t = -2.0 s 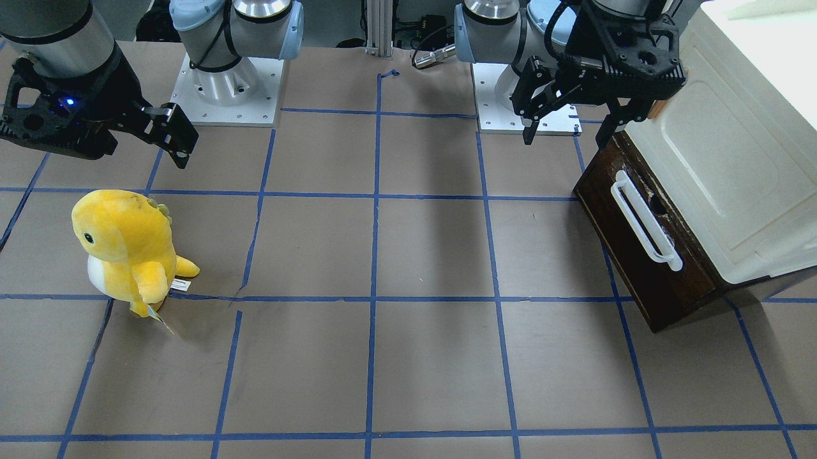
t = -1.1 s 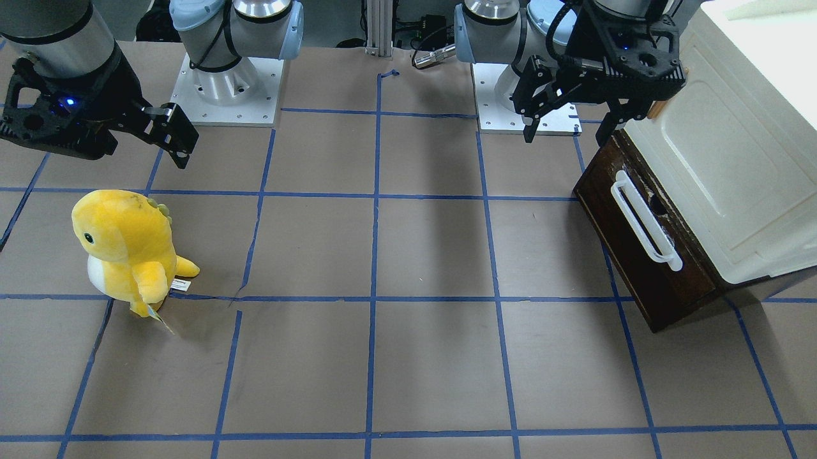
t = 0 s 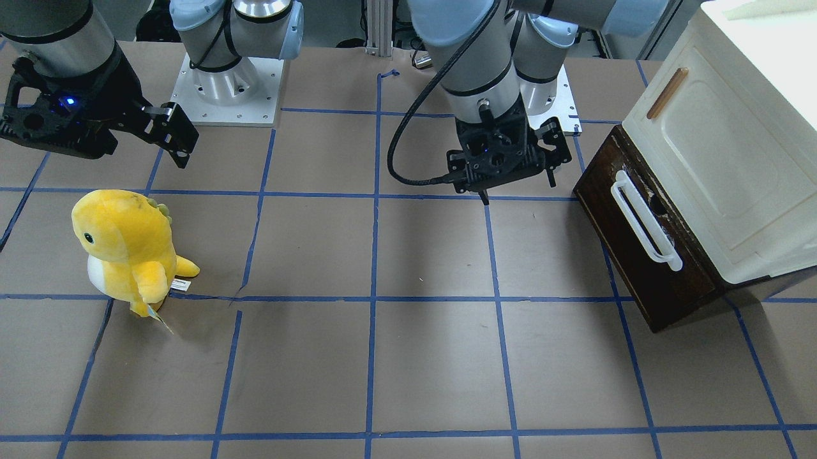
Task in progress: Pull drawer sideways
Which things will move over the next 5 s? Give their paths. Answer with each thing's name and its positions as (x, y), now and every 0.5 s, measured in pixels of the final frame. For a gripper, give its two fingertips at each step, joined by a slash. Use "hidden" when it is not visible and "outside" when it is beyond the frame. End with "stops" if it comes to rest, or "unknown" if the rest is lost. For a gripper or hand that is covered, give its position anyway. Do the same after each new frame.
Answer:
right gripper: (486, 204)/(553, 186) (533, 222)/(583, 199) (573, 233)/(609, 208) (601, 229)/(625, 209) (629, 225)/(642, 209) (639, 224)/(649, 210) (645, 223)/(654, 211) (649, 224)/(658, 214) (653, 226)/(661, 217) (652, 228)/(657, 219) (650, 230)/(653, 222)

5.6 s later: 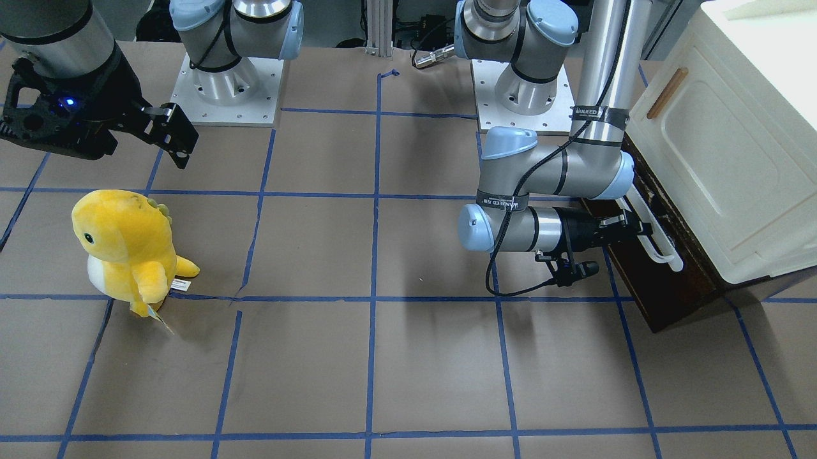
dark brown drawer with white handle: (694, 221) (693, 222) (691, 223) (683, 225) (669, 227) (661, 228) (653, 229) (650, 230) (647, 230) stops
right gripper: (647, 232)/(648, 224) (645, 234)/(646, 226) (643, 236)/(644, 228) (633, 238)/(634, 231) (617, 240)/(617, 232) (607, 241)/(607, 234) (598, 242)/(598, 234) (595, 243)/(595, 235) (592, 243)/(592, 236) (578, 241)/(586, 232) (546, 234)/(576, 222)

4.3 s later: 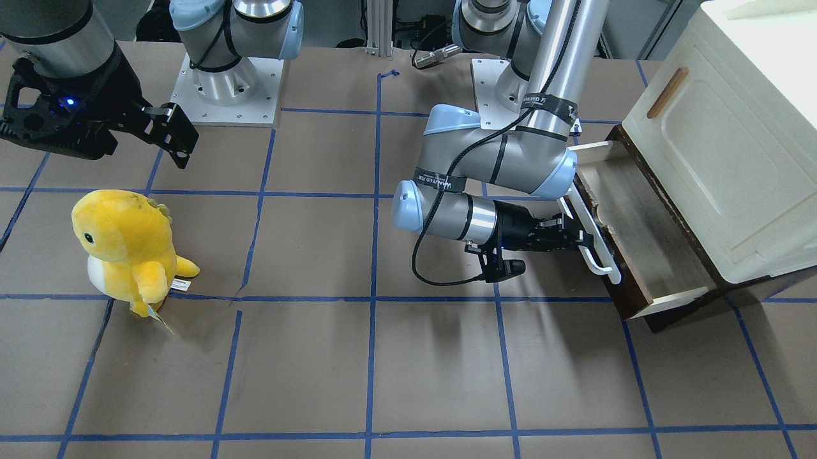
right gripper: (590, 244)/(590, 236) (558, 236)/(580, 225) (526, 229)/(570, 215) (500, 218)/(562, 203) (500, 194)/(565, 185) (499, 169)/(568, 167) (499, 156)/(569, 157) stops

